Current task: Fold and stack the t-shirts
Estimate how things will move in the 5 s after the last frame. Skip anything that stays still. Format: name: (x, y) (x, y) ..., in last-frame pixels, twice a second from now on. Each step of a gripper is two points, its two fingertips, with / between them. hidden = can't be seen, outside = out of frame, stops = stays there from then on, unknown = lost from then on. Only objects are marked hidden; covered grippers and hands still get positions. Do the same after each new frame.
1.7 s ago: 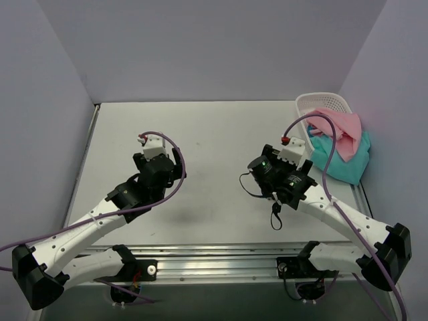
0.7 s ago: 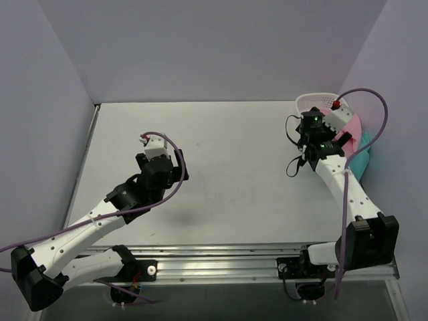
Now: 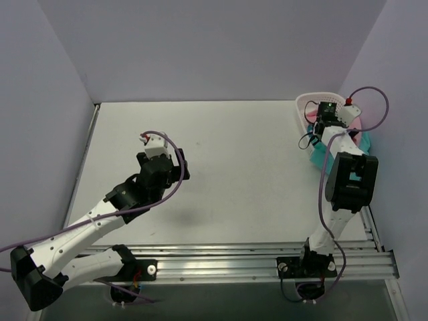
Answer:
pink t-shirt: (339, 130) (338, 129) (286, 148) (200, 180) (197, 185) (197, 185) (197, 185) (197, 185) (197, 185) (202, 179) (214, 179)
robot's left gripper: (162, 164)/(186, 162) (166, 166)/(190, 164) (166, 166)/(190, 164) (163, 164)/(188, 162) (157, 165)/(181, 161) (131, 170)/(153, 158) (124, 175)/(147, 163) (123, 179)/(147, 168) (123, 181)/(147, 170) (129, 177)/(152, 166) (146, 178)/(168, 168)
robot's right gripper: (324, 130)/(340, 145) (333, 132)/(333, 132) (250, 91)/(250, 91) (262, 91)/(288, 103) (224, 130)/(248, 135) (159, 157)/(182, 154) (145, 169)/(169, 165) (152, 179)/(174, 176) (165, 178)/(165, 178) (192, 168)/(192, 168) (238, 146)/(238, 146)

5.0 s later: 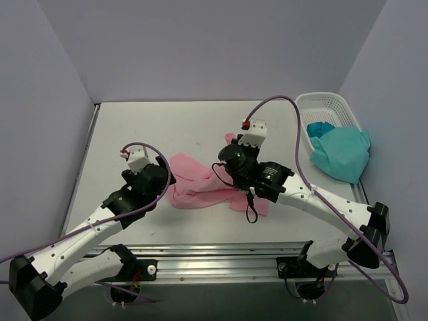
pink t-shirt: (216, 180) (217, 183) (217, 183) (217, 183) (217, 182) (217, 182) (217, 182) (217, 182) (211, 179) (185, 180) (189, 174)
robot's left gripper: (147, 179)/(169, 169) (164, 182)/(183, 173) (163, 178)/(178, 165) (165, 173)/(178, 160) (167, 169)/(180, 155) (172, 166)/(182, 155) (174, 161)/(180, 155) (177, 159)/(177, 159) (155, 134)/(155, 134) (121, 135)/(121, 135) (91, 116)/(91, 116)
robot's right gripper: (238, 147)/(238, 147) (242, 153)/(242, 153) (247, 155)/(247, 155) (248, 155)/(248, 155) (249, 154)/(249, 154) (251, 154)/(251, 154) (251, 154)/(251, 154) (251, 155)/(251, 155) (263, 152)/(263, 152) (248, 156)/(248, 156) (256, 123)/(256, 123)

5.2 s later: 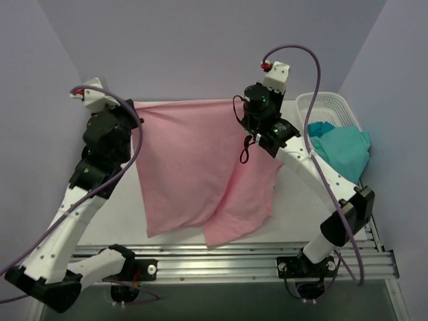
pink t-shirt: (203, 167) (205, 167) (196, 155) (196, 156) (196, 156) (201, 162) stops
robot's left gripper: (130, 100)/(130, 100) (143, 122)/(148, 119) (117, 99)/(133, 86) (149, 151)/(165, 140) (152, 166)/(169, 153) (151, 175)/(166, 162) (145, 161)/(160, 147) (142, 154)/(157, 139) (145, 158)/(159, 144) stops
robot's right gripper: (279, 93)/(279, 93) (253, 116)/(271, 119) (244, 83)/(267, 88) (247, 134)/(267, 139) (261, 159)/(261, 159) (266, 183)/(266, 183) (244, 159)/(265, 171) (230, 101)/(248, 110) (239, 105)/(256, 113) (232, 119)/(247, 126) (231, 112)/(245, 119)

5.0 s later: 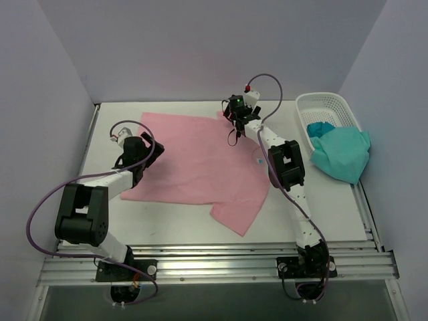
robot's left gripper: (148, 159)/(162, 146) (149, 160)/(163, 146) (150, 160)/(163, 146) (150, 159)/(164, 146) (150, 159)/(164, 146) (151, 159)/(166, 146) (144, 152)/(160, 139) (140, 183)/(157, 168) (137, 186)/(155, 173) (140, 183)/(160, 173) (138, 186)/(158, 175)
robot's right gripper: (231, 112)/(245, 119) (237, 119)/(237, 119) (238, 118)/(238, 118) (242, 114)/(242, 114) (242, 93)/(242, 93) (240, 93)/(255, 105) (254, 96)/(272, 112) (204, 211)/(225, 203) (205, 178)/(201, 165) (246, 95)/(256, 81) (261, 123)/(284, 126)

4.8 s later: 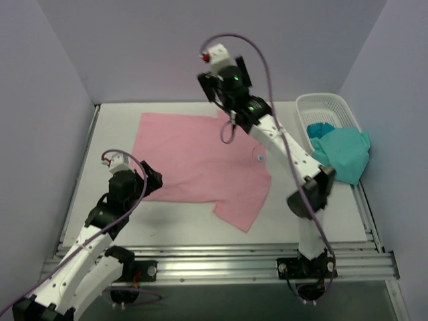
robot's left gripper: (141, 183)/(160, 173) (134, 190)/(154, 179) (138, 198)/(158, 187) (138, 198)/(158, 188) (138, 200)/(158, 189) (138, 199)/(158, 188) (132, 203)/(150, 189) (142, 212)/(155, 197) (129, 202)/(140, 187) (132, 204)/(139, 193) (135, 203)/(140, 195)
robot's right gripper: (213, 82)/(236, 73) (246, 163)/(268, 169) (232, 202)/(252, 206) (222, 215)/(240, 220) (235, 230)/(253, 236) (229, 221)/(247, 228) (241, 228)/(241, 228) (245, 224)/(245, 224) (250, 213)/(250, 213) (257, 204)/(257, 204) (257, 204)/(257, 204)

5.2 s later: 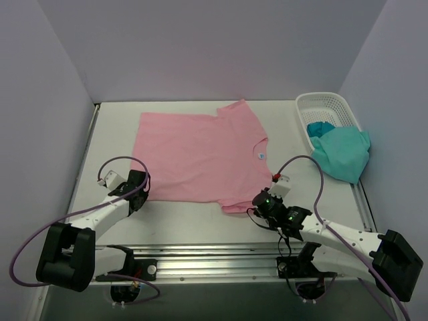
pink t-shirt: (203, 159) (204, 159) (204, 158) (204, 155) (204, 152) (204, 148) (203, 145) (201, 144) (199, 143) stops
robot's left gripper: (137, 202)/(141, 197) (140, 196)/(140, 196) (143, 192)/(143, 192) (143, 187)/(143, 187) (140, 175)/(140, 175) (142, 167)/(142, 167) (144, 158)/(144, 158) (142, 156)/(142, 156) (143, 153)/(145, 150) (133, 134)/(145, 118) (124, 109)/(136, 94)
robot's right gripper: (257, 204)/(257, 204) (257, 205)/(257, 205) (255, 198)/(255, 198) (247, 175)/(247, 175) (245, 165)/(245, 165) (250, 145)/(250, 145) (240, 140)/(240, 140) (247, 136)/(247, 136) (243, 137)/(247, 140) (240, 123)/(257, 133) (246, 85)/(263, 96)

